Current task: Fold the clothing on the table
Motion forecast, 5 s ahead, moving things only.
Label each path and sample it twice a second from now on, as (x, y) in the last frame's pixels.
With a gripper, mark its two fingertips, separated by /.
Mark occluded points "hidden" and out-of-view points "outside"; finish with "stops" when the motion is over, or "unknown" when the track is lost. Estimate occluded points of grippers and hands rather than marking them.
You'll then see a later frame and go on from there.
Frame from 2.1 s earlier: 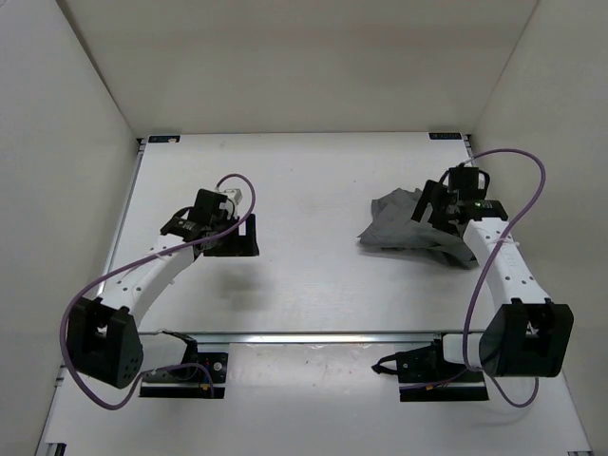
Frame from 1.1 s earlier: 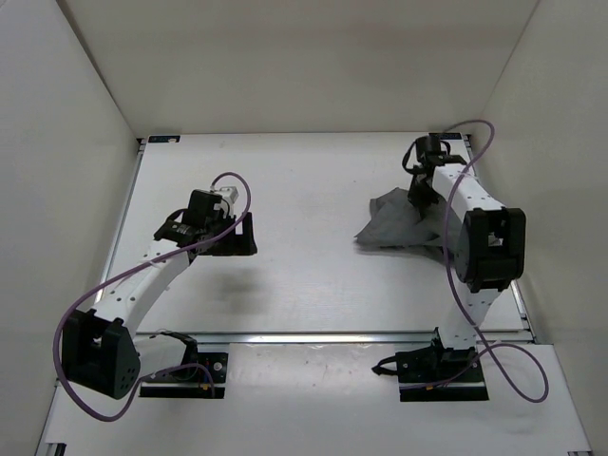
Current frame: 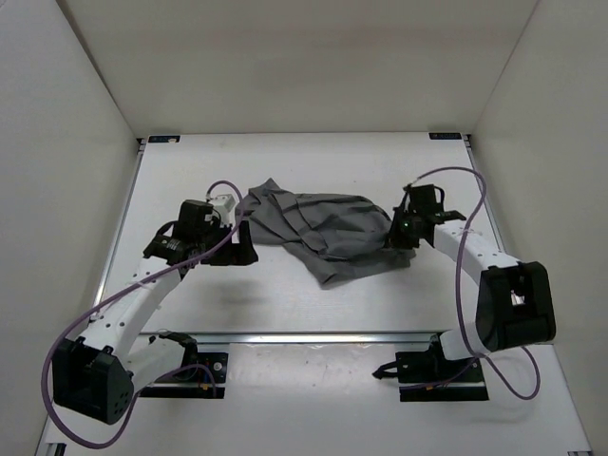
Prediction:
grey pleated skirt: (328, 231) (337, 242) (337, 242) (334, 239) (333, 238) (332, 238) (327, 234) (315, 227) (314, 226) (308, 226) (276, 244)
robot's left gripper: (230, 256)/(257, 257) (255, 264)/(278, 265) (275, 281)/(297, 278) (285, 279)/(306, 274) (287, 276)/(308, 271) (283, 272)/(304, 265) (289, 279)/(309, 270) (303, 280)/(318, 265) (308, 279)/(313, 273) (298, 260)/(298, 260) (247, 276)/(248, 275)
robot's right gripper: (386, 242)/(388, 243) (379, 233)/(380, 233) (359, 206)/(361, 206) (397, 228)/(422, 236) (386, 266)/(407, 266) (396, 274)/(405, 273) (379, 223)/(381, 223) (363, 219)/(365, 219) (373, 204)/(375, 204) (389, 211)/(391, 211) (387, 240)/(389, 241)

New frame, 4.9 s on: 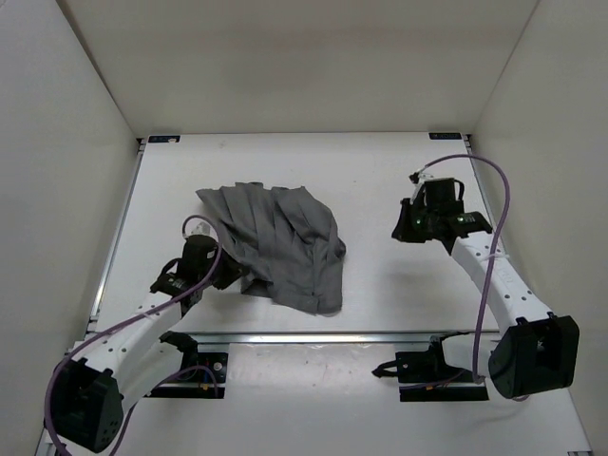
grey pleated skirt: (276, 243) (275, 246) (275, 246) (275, 247) (284, 214) (299, 178) (310, 220) (328, 134) (307, 193) (303, 259) (300, 212)
robot's left gripper: (246, 269)/(247, 269) (247, 287)/(247, 287) (244, 290)/(245, 290) (241, 295)/(242, 295) (246, 175)/(246, 175) (246, 178)/(247, 178) (245, 259)/(246, 259) (255, 106)/(256, 106) (253, 238)/(254, 238) (243, 267)/(243, 267) (247, 215)/(248, 215)
robot's right gripper: (393, 234)/(395, 234) (340, 271)/(365, 266) (335, 287)/(351, 284) (341, 294)/(343, 294) (359, 159)/(361, 159) (379, 174)/(381, 174) (368, 253)/(370, 254) (396, 101)/(398, 101) (379, 240)/(381, 240) (363, 261)/(365, 261) (357, 205)/(359, 205)

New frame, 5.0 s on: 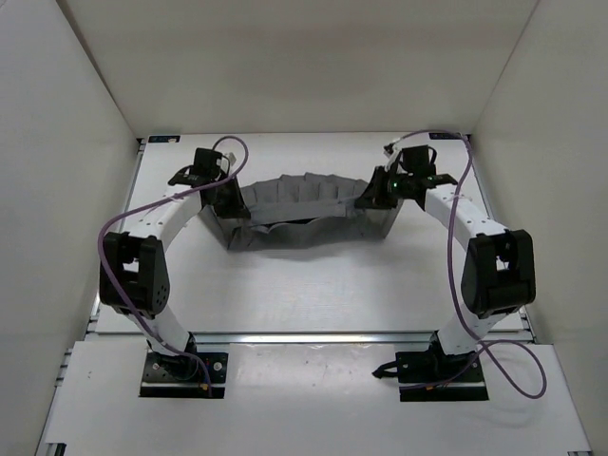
grey pleated skirt: (300, 213) (308, 136) (310, 251) (313, 261) (314, 259) (315, 259) (315, 259) (312, 258) (307, 257) (305, 257) (309, 252)
robot's left gripper: (247, 215)/(248, 215) (246, 134)/(247, 134) (244, 277)/(244, 277) (241, 253)/(249, 250) (252, 221)/(260, 220) (283, 255)/(283, 255) (276, 240)/(276, 240) (254, 229)/(254, 229) (253, 232)/(253, 232) (251, 268)/(251, 268) (255, 265)/(255, 265)
robot's right gripper: (357, 204)/(359, 205) (381, 128)/(384, 128) (372, 281)/(374, 281) (373, 255)/(376, 256) (378, 219)/(400, 225) (355, 256)/(356, 256) (360, 233)/(361, 233) (375, 220)/(382, 222) (371, 255)/(401, 264) (362, 271)/(392, 278) (379, 268)/(381, 268)

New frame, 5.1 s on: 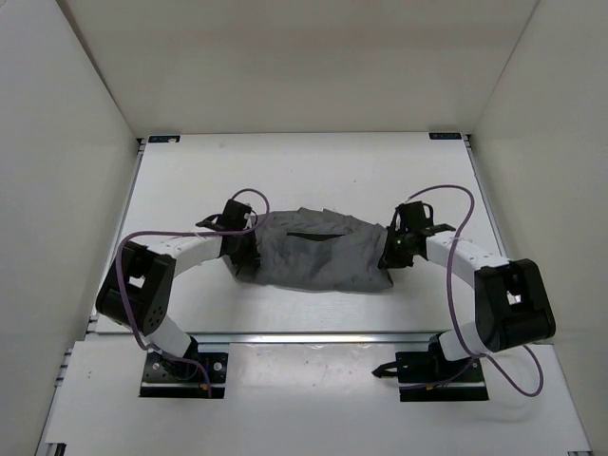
grey pleated skirt: (311, 251) (319, 230) (309, 243) (303, 242) (299, 240) (299, 242) (295, 247) (293, 247) (291, 241) (291, 239) (295, 239)
robot's left gripper: (258, 264)/(258, 264) (303, 262)/(303, 262) (312, 262)/(312, 262) (303, 261)/(303, 261) (285, 251)/(285, 251) (261, 278)/(261, 278) (269, 272)/(269, 272) (269, 269)/(269, 269) (247, 234)/(247, 234) (285, 251)/(285, 251) (281, 281)/(281, 281)
robot's right gripper: (380, 264)/(382, 264) (357, 195)/(358, 195) (302, 230)/(303, 230) (293, 266)/(294, 266) (290, 260)/(292, 259) (278, 248)/(279, 248) (267, 260)/(269, 259) (259, 263)/(277, 256) (300, 194)/(301, 194) (324, 243)/(326, 243) (323, 259)/(325, 258)

